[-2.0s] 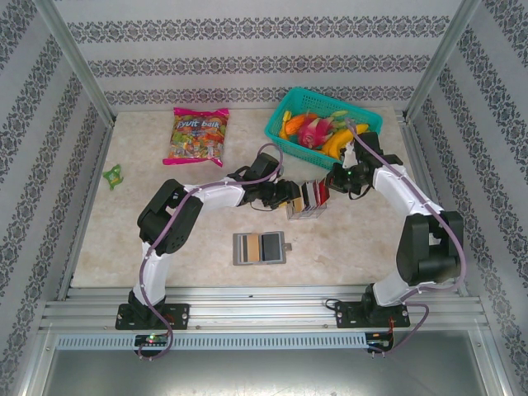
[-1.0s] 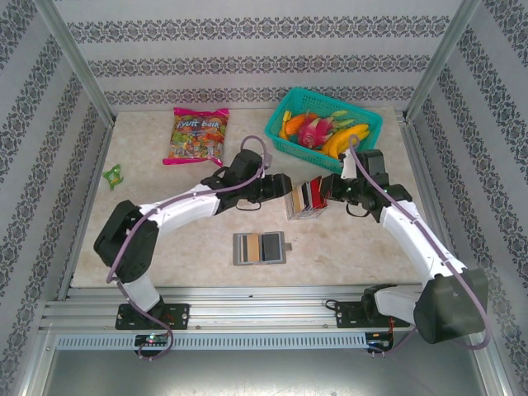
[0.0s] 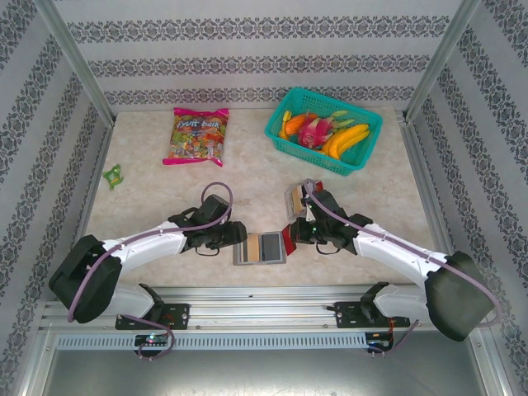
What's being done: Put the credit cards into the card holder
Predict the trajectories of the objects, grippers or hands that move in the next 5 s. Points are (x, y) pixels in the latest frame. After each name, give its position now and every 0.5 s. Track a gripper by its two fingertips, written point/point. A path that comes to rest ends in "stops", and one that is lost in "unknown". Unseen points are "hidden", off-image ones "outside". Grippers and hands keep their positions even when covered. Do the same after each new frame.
red credit card: (290, 239) (287, 243) (279, 241) (270, 242) (269, 245) (264, 246) stops
robot's left gripper: (228, 240)/(243, 236) (229, 246)/(243, 242) (231, 247)/(244, 243) (220, 238)/(237, 233) (223, 247)/(239, 242) stops
robot's right gripper: (292, 233)/(292, 233) (288, 237)/(289, 237) (283, 235)/(283, 235) (260, 237)/(261, 237) (271, 240)/(272, 240) stops

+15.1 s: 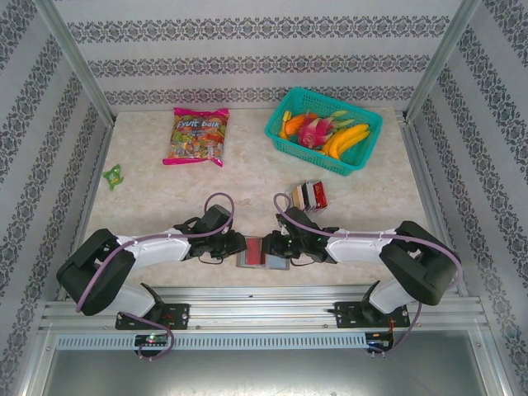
robot's left gripper: (238, 250)/(245, 247) (238, 250)/(245, 247) (237, 249)/(244, 247) (236, 250)/(243, 247) (234, 243)/(242, 240) (249, 215)/(259, 212) (255, 205)/(266, 200) stops
robot's right gripper: (262, 248)/(267, 249) (260, 251)/(261, 251) (257, 250)/(260, 251) (272, 247)/(279, 247) (284, 234)/(293, 234) (297, 204)/(309, 203) (292, 202)/(304, 200) (295, 197)/(305, 194) (294, 197)/(304, 193) (298, 195)/(304, 192) (300, 193)/(302, 192)

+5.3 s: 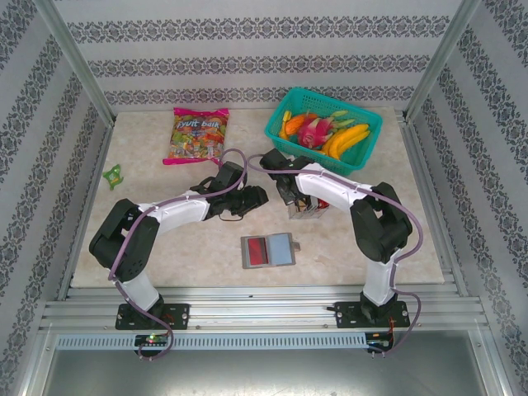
gold credit card with black stripe: (300, 200) (299, 198) (300, 191) (294, 181) (288, 178) (276, 210) (263, 241) (263, 248) (266, 249) (269, 250) (272, 250)
robot's left gripper: (255, 206)/(266, 200) (258, 205)/(268, 199) (270, 198)/(280, 192) (274, 188)/(282, 180) (282, 178)/(284, 175) (277, 181)/(277, 181) (258, 237)/(259, 237) (257, 246)/(257, 246) (262, 246)/(262, 246) (264, 245)/(264, 245) (266, 245)/(267, 245)
robot's right gripper: (301, 191)/(302, 190) (301, 190)/(302, 190) (306, 184)/(306, 184) (300, 177)/(301, 177) (295, 173)/(295, 174) (296, 179)/(299, 181) (297, 240)/(305, 243) (295, 242)/(303, 244) (296, 246)/(302, 247) stops

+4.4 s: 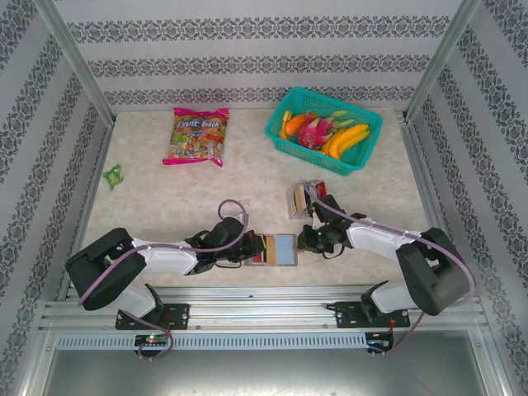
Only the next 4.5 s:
gold credit card with black stripe: (268, 250) (271, 250) (277, 248) (283, 249) (285, 250) stops
robot's left gripper: (264, 245)/(264, 245) (265, 246)/(265, 245) (271, 244)/(271, 244) (276, 245)/(282, 244) (278, 249)/(284, 248) (267, 245)/(282, 243) (241, 247)/(259, 244) (241, 251)/(258, 247) stops

